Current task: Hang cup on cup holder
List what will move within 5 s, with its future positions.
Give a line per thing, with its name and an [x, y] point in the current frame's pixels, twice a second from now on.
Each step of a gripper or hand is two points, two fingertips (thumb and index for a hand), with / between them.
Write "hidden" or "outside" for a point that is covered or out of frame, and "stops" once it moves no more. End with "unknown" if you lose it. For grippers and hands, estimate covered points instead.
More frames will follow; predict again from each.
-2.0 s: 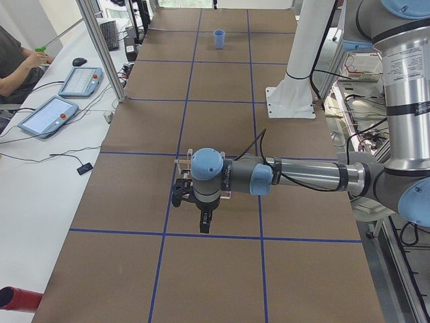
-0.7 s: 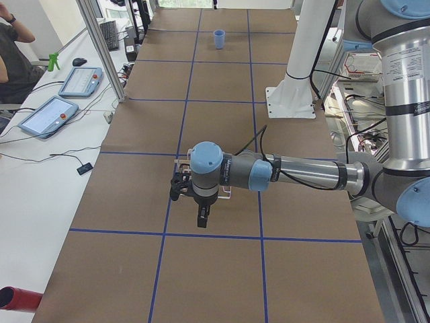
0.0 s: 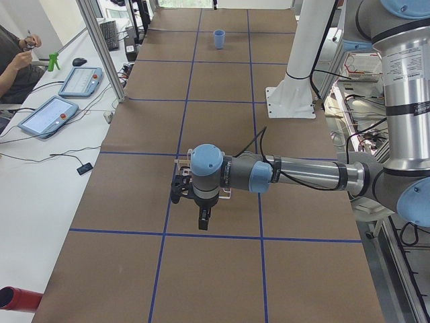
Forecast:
hand on the left: [28, 52]/[32, 55] [34, 58]/[38, 61] [40, 65]/[45, 68] [44, 68]/[48, 71] stops
hand on the right: [28, 42]/[31, 46] [18, 29]/[19, 30] [8, 17]/[6, 14] [2, 10]/[0, 5] outside outside outside outside outside outside outside
robot's left gripper: [204, 226]/[208, 203] [203, 225]/[207, 201] [200, 222]/[205, 199] [200, 222]/[204, 199] [198, 221]/[203, 198] [197, 220]/[202, 197] [198, 221]/[202, 198] [197, 221]/[203, 198] [198, 220]/[203, 198] [197, 220]/[202, 197] [195, 212]/[200, 190]
robot's right gripper: [214, 7]/[213, 1] [214, 7]/[213, 2] [214, 8]/[213, 2] [215, 12]/[214, 6] [216, 16]/[215, 10] [218, 23]/[216, 17] [218, 27]/[217, 22] [218, 29]/[217, 24] [219, 32]/[218, 28] [219, 31]/[218, 30] [217, 24]/[217, 24]

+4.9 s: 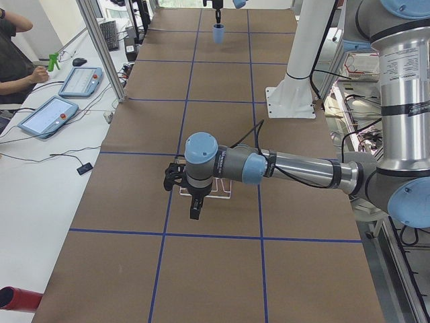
light blue cup: [218, 34] [210, 29] [205, 28] [202, 28] [207, 27] [212, 26] [214, 22] [217, 19] [222, 16] [228, 15] [229, 15]
hand on the left: [44, 68]/[48, 71] [44, 68]/[48, 71] [44, 68]/[48, 71] [44, 68]/[48, 71] [44, 68]/[48, 71] [43, 67]/[47, 71] [39, 65]/[43, 69] [35, 63]/[39, 67] [31, 63]/[35, 65] [28, 63]/[31, 65] [23, 56]/[27, 58]
hand on the right: outside outside outside [61, 47]/[67, 46] [63, 48]/[68, 49] [61, 49]/[67, 51] [50, 50]/[55, 52] [39, 50]/[42, 53] [34, 50]/[37, 54] [32, 50]/[34, 53] [28, 45]/[29, 45]
robot's left gripper: [195, 215]/[201, 192] [187, 187]/[194, 166] [183, 149]/[187, 129] [189, 107]/[188, 88] [203, 82]/[200, 63] [212, 64]/[207, 45] [214, 50]/[207, 32] [219, 47]/[212, 29] [225, 40]/[217, 23] [229, 38]/[220, 21] [233, 34]/[223, 18]
robot's right gripper: [217, 25]/[217, 25] [211, 21]/[211, 21] [204, 20]/[204, 20] [203, 21]/[203, 21] [208, 24]/[208, 24] [213, 25]/[213, 25] [217, 24]/[218, 25] [219, 21]/[220, 22] [224, 19]/[224, 20] [230, 18]/[230, 19] [234, 16]/[234, 17]

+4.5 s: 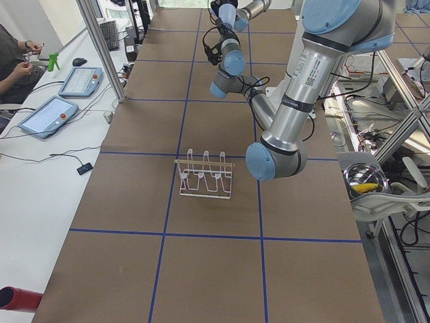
light blue cup: [228, 15] [229, 15] [230, 14] [231, 14] [230, 15] [229, 16] [228, 17] [225, 19] [213, 26] [200, 33] [187, 45]
hand on the left: [28, 63]/[31, 65] [23, 56]/[27, 58] [17, 49]/[22, 51] [12, 39]/[18, 40] [9, 30]/[14, 31] outside outside outside outside outside [52, 65]/[58, 68]
hand on the right: [32, 50]/[34, 53] [28, 45]/[29, 45] [24, 40]/[23, 38] [19, 32]/[17, 27] [13, 23]/[11, 17] [9, 21]/[7, 15] [5, 18]/[3, 13] [6, 20]/[4, 16] [21, 35]/[22, 33] [36, 50]/[39, 50] [49, 62]/[54, 64]
robot's left gripper: [229, 38]/[220, 21] [233, 34]/[223, 18] [237, 33]/[227, 17] [238, 33]/[228, 17] [237, 33]/[228, 17] [236, 31]/[227, 16] [234, 30]/[226, 17] [233, 29]/[226, 17] [231, 29]/[224, 17] [219, 32]/[212, 19] [196, 57]/[191, 42]
robot's right gripper: [230, 18]/[230, 19] [234, 16]/[234, 17] [234, 17]/[235, 17] [233, 19]/[234, 19] [233, 19]/[233, 20] [233, 20]/[233, 20] [233, 20]/[233, 21] [224, 23]/[227, 29] [216, 14]/[223, 30] [207, 8]/[212, 24] [194, 10]/[197, 22]

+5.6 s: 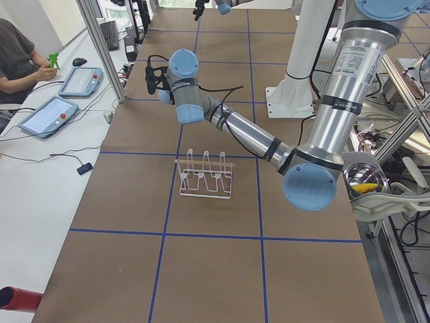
light blue cup: [166, 94] [171, 111] [177, 128] [182, 142] [185, 144] [187, 146] [189, 149] [191, 153] [191, 155] [192, 157] [193, 158]
robot's left gripper: [172, 100]/[170, 84] [164, 127]/[165, 112] [168, 141]/[170, 128] [183, 142]/[185, 129] [186, 145]/[188, 133] [186, 147]/[188, 136] [188, 151]/[191, 140] [188, 154]/[191, 143] [189, 156]/[192, 145] [187, 151]/[191, 136] [183, 169]/[187, 152]
robot's right gripper: [192, 12]/[194, 17] [191, 13]/[191, 14] [191, 13]/[190, 10] [195, 13]/[194, 8] [198, 13]/[197, 9] stops

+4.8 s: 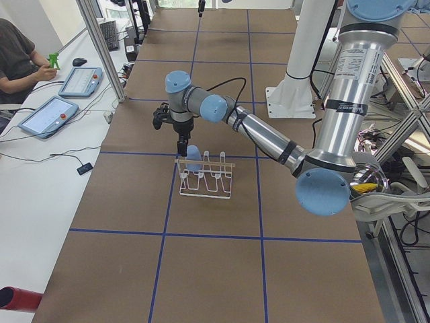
robot's left gripper: [184, 156]/[188, 140] [184, 186]/[188, 167] [179, 200]/[186, 180] [174, 215]/[182, 193] [179, 224]/[186, 201] [184, 222]/[189, 199] [184, 214]/[189, 191] [186, 210]/[192, 187] stops
robot's right gripper: [199, 14]/[198, 10] [200, 9]/[199, 4] [203, 4]/outside [207, 5]/outside [211, 4]/outside stops

